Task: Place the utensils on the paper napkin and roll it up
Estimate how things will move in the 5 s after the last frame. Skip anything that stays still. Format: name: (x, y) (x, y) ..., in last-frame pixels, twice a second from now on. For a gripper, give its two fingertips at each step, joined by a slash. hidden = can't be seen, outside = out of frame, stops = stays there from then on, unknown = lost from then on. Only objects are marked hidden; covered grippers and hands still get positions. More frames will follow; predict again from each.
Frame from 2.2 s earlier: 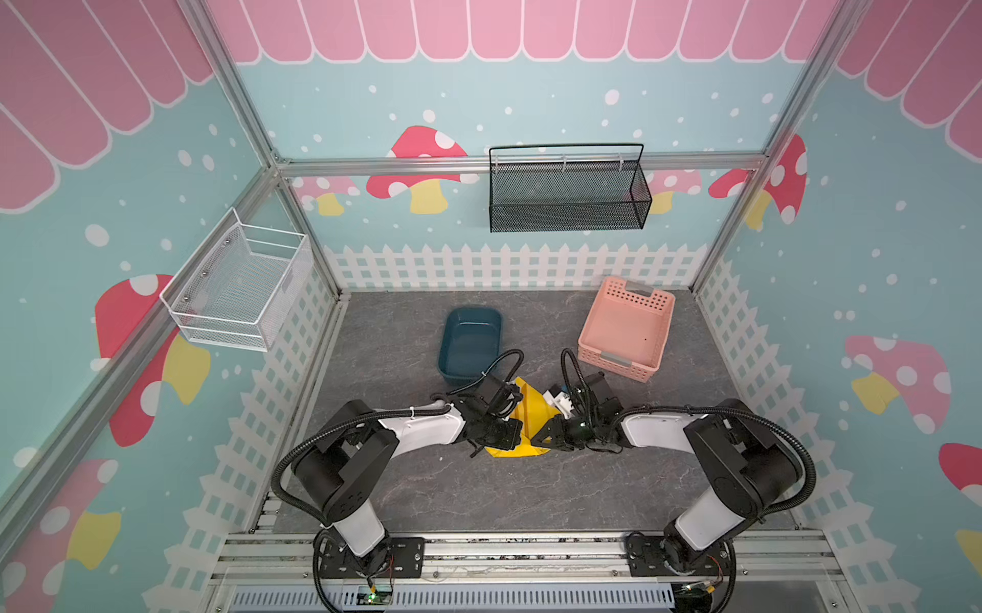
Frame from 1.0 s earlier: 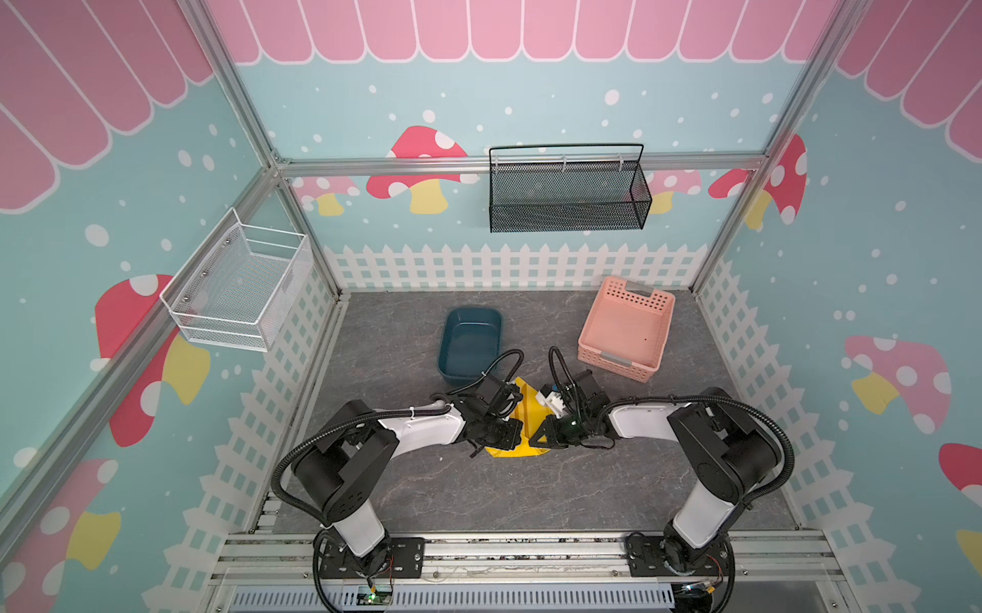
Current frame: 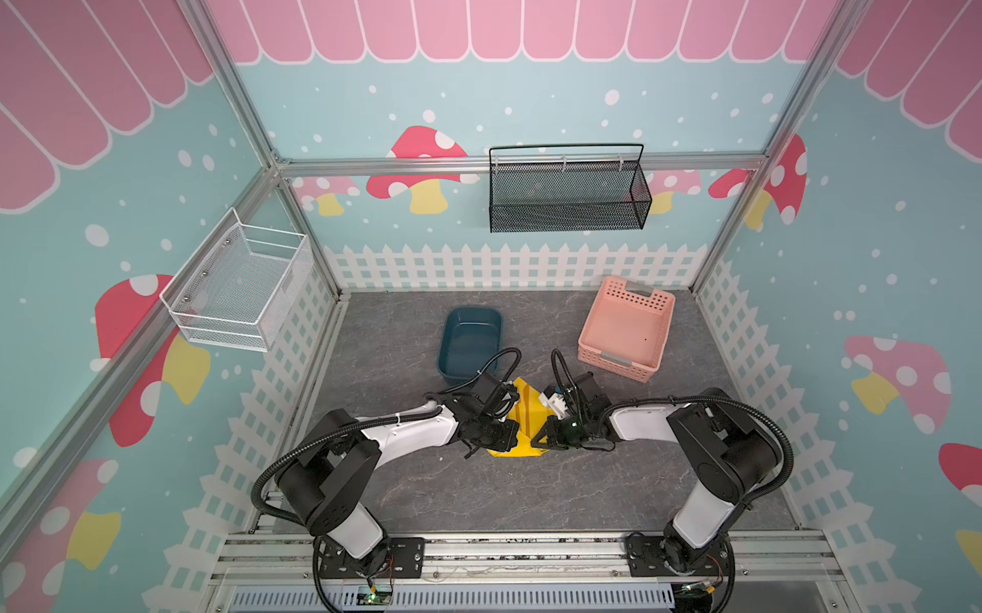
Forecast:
robot's right gripper: (532, 444)/(532, 444) (532, 444)/(532, 444) (532, 444)/(533, 444) (533, 444)/(534, 444) (533, 444)/(534, 444) (534, 445)/(534, 445) (534, 445)/(535, 445) (535, 445)/(535, 445) (535, 444)/(537, 445) (542, 428)/(552, 431) (556, 444)/(570, 452)

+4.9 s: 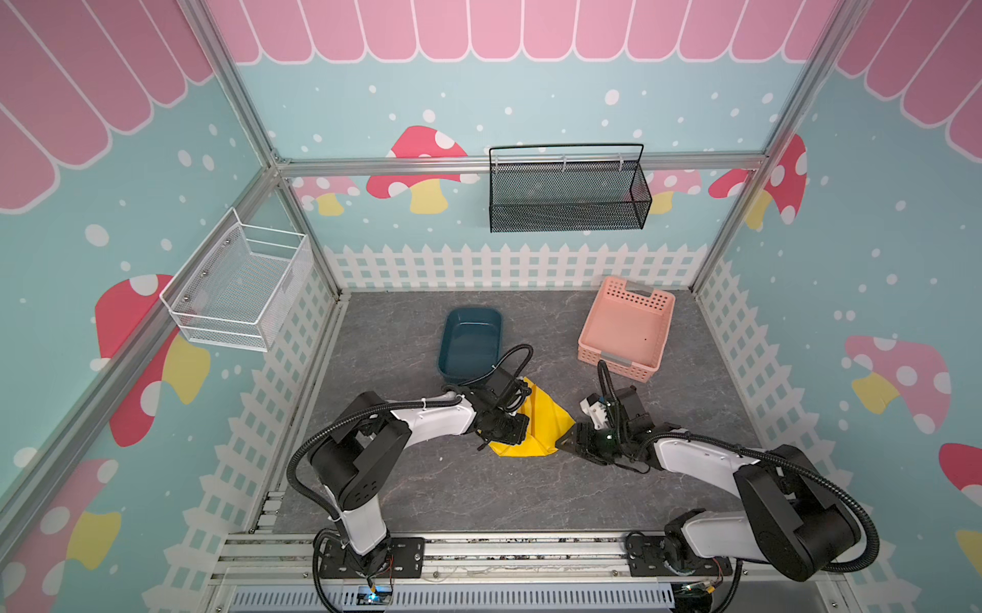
robot's left gripper: (523, 438)/(523, 438) (523, 438)/(523, 438) (523, 438)/(523, 438) (523, 438)/(523, 438) (523, 438)/(523, 438) (523, 437)/(523, 437) (523, 437)/(523, 437) (523, 437)/(523, 437) (518, 437)/(518, 437) (506, 448)/(506, 448) (505, 453)/(505, 453)
robot's right gripper: (556, 444)/(571, 452) (550, 443)/(561, 453) (559, 428)/(568, 438) (559, 423)/(566, 430) (565, 424)/(566, 425) (564, 417)/(565, 417) (546, 414)/(546, 414) (529, 422)/(530, 423) (525, 425)/(525, 425) stops

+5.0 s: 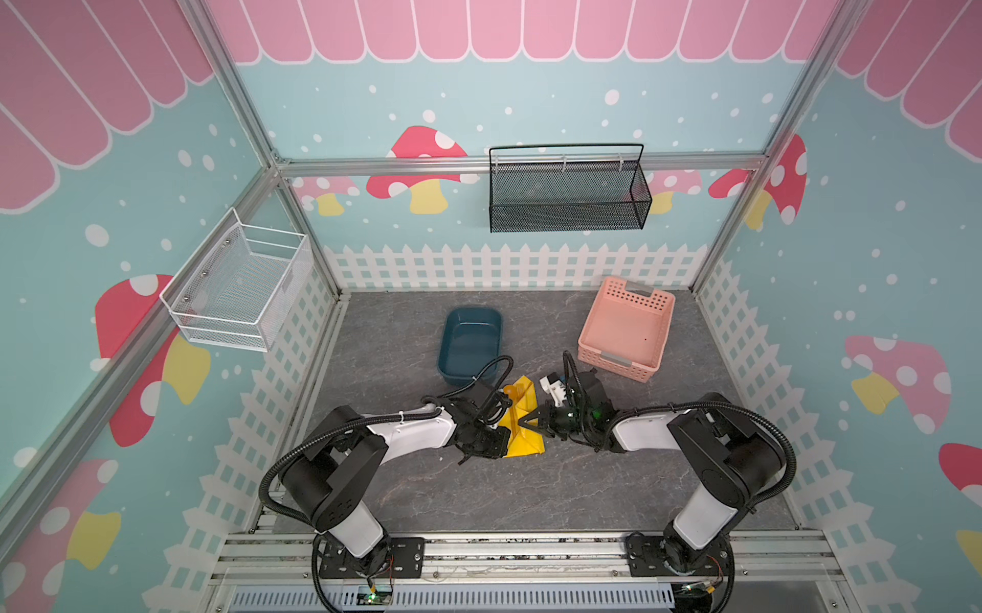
robot's left gripper: (505, 453)/(505, 453) (506, 452)/(506, 452) (506, 452)/(506, 452) (505, 450)/(505, 450) (496, 430)/(496, 430) (500, 421)/(505, 420) stops

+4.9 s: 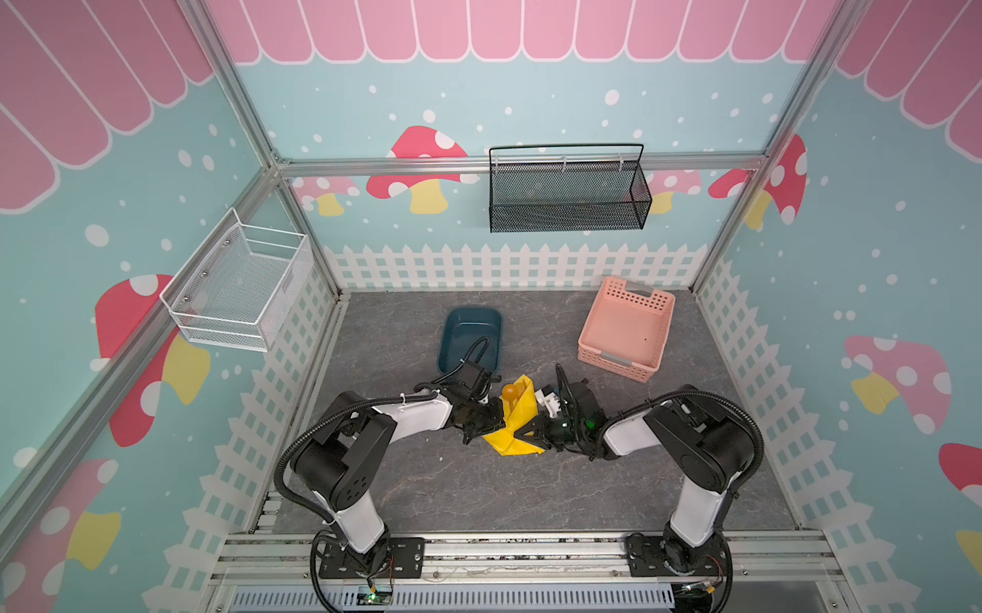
robot's left gripper: (504, 425)/(504, 425) (504, 430)/(510, 428) (507, 428)/(509, 427) (508, 426)/(509, 426) (508, 422)/(508, 422) (506, 424)/(506, 424) (506, 422)/(506, 422) (501, 425)/(503, 425) (494, 417)/(498, 416) (530, 408)/(534, 408) (514, 427)/(518, 426)
robot's right gripper: (514, 434)/(516, 435) (515, 434)/(516, 435) (515, 434)/(516, 435) (529, 421)/(531, 423) (537, 431)/(538, 432) (534, 437)/(535, 438) stops

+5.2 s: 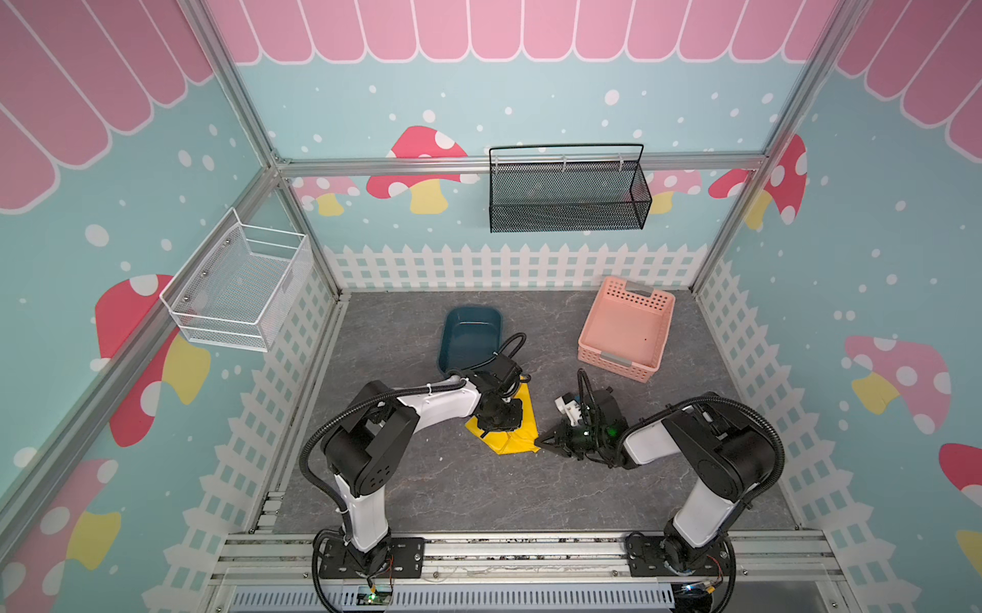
robot's left gripper: (512, 426)/(516, 426) (506, 420)/(509, 420) (503, 423)/(503, 423) (502, 424)/(502, 424) (502, 424)/(502, 424) (500, 424)/(500, 424) (505, 423)/(505, 423) (504, 420)/(504, 420) (500, 409)/(500, 409) (505, 412)/(505, 412) (510, 408)/(510, 408)

